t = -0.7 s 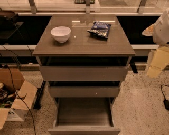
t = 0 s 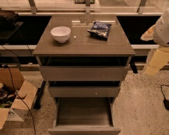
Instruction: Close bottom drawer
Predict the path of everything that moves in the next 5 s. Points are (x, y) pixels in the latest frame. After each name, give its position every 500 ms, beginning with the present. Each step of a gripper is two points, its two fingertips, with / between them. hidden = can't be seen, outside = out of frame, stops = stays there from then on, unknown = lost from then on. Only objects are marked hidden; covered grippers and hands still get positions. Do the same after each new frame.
robot gripper with yellow fingers: (144, 76)/(141, 39) (132, 80)/(130, 65) (120, 93)/(119, 86) (113, 104)/(112, 99) (107, 107)/(107, 103) (101, 113)/(101, 110) (100, 121)/(99, 117) (99, 126)/(98, 123) (99, 128)/(98, 124) (98, 130)/(97, 126) (98, 132)/(97, 128)

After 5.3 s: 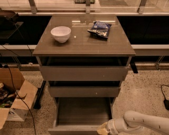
grey wooden drawer: (84, 115) (84, 115) (84, 115) (84, 114) (85, 112) (85, 110) (85, 106) (85, 103) (84, 100) (84, 96) (84, 93)
robot gripper with yellow fingers: (98, 133)/(97, 130) (98, 134)/(96, 132) (96, 134)/(95, 132) (95, 134)/(94, 132) (93, 133)/(92, 130) (91, 131)/(90, 128) (89, 129)/(88, 127) (87, 127)/(90, 121) (85, 126)/(92, 115) (85, 123)/(95, 110) (86, 117)/(96, 104)

